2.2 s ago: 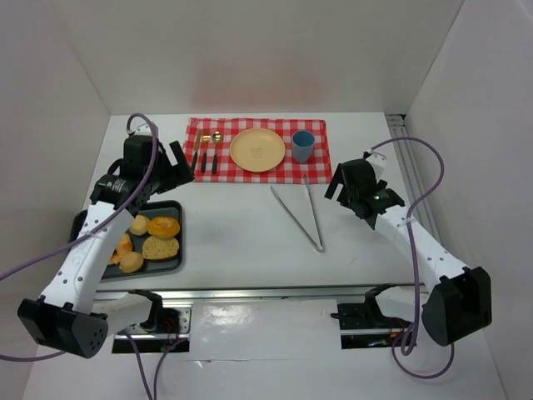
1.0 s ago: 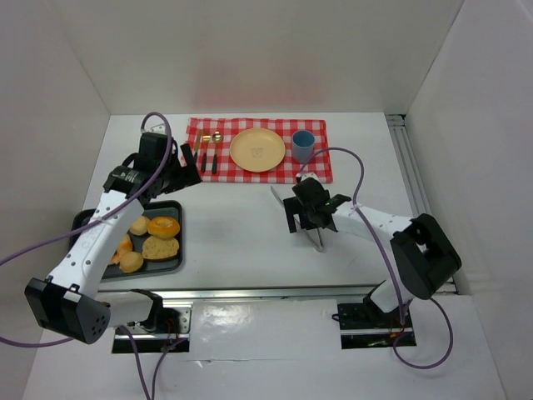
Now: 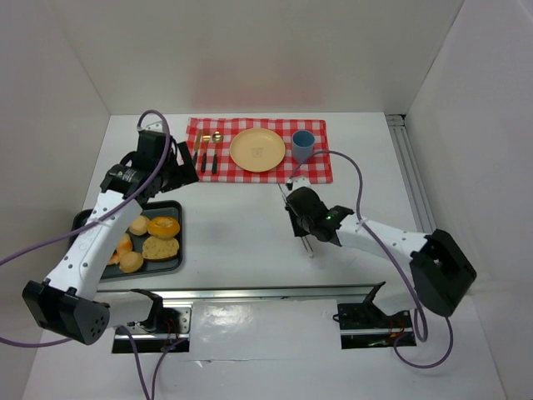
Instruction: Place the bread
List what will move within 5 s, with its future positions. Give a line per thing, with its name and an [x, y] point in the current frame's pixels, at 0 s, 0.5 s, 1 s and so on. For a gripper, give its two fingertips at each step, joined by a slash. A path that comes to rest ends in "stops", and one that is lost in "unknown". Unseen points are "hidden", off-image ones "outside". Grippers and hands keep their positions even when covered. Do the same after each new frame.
metal tongs: [297, 219] [264, 213] [224, 223] [199, 226] [188, 230] [187, 232] [192, 227] [221, 194] [262, 159] [275, 153] [272, 155]
orange glazed donut: [164, 227] [164, 227] [164, 227] [164, 227] [163, 227] [163, 225] [167, 215] [201, 178] [251, 141] [270, 137] [269, 140]
robot's left gripper: [166, 184]/[194, 175] [151, 169]/[181, 158] [132, 168]/[162, 154] [119, 167]/[149, 151] [115, 167]/[145, 151] [112, 169]/[142, 152] [111, 169]/[141, 152] [111, 169]/[141, 152] [115, 171]/[145, 155] [128, 175]/[157, 161] [127, 175]/[157, 161]
robot's right gripper: [295, 226]/[299, 224] [265, 220]/[270, 217] [222, 230]/[232, 223] [192, 240]/[204, 229] [186, 243]/[197, 230] [187, 246]/[197, 235] [191, 242]/[196, 237] [210, 198]/[215, 193] [266, 157]/[272, 155] [277, 162]/[282, 160] [270, 162]/[276, 160]

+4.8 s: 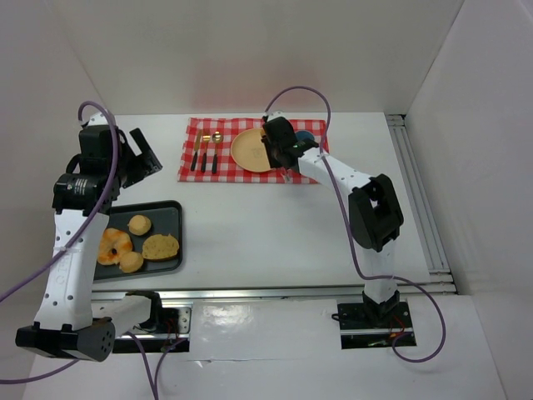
metal tongs: [275, 154] [268, 157] [262, 141] [227, 181] [189, 232] [173, 228] [168, 228] [176, 219] [203, 190] [263, 155] [258, 162]
small round bun: [139, 225] [139, 225] [139, 225] [139, 225] [139, 225] [139, 225] [139, 224] [148, 210] [176, 179] [251, 143] [247, 154]
robot's left gripper: [127, 175]/[156, 161] [127, 177]/[156, 163] [132, 211]/[155, 197] [113, 206]/[136, 187] [98, 186]/[122, 166] [104, 190]/[128, 169] stops
robot's right gripper: [274, 160]/[279, 159] [261, 167]/[275, 163] [256, 148]/[272, 143] [225, 185]/[240, 178] [187, 240]/[199, 229] [168, 236]/[180, 226] [169, 239]/[181, 229] [174, 235]/[181, 230] [205, 188]/[213, 184] [260, 162]/[269, 161] [254, 169]/[270, 166]

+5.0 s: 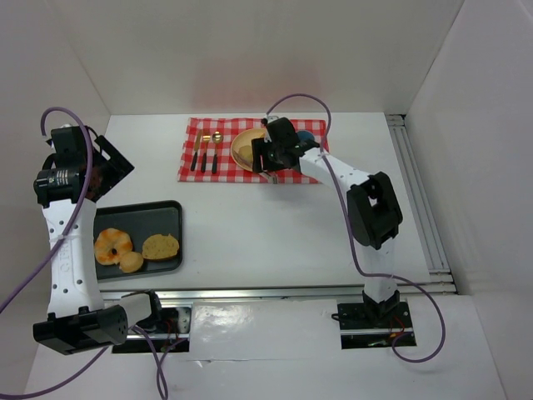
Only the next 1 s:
metal tongs: [258, 162] [266, 163] [263, 230]
robot's right gripper: [254, 169]/[270, 166] [260, 165]/[277, 160] [260, 234]/[283, 225]

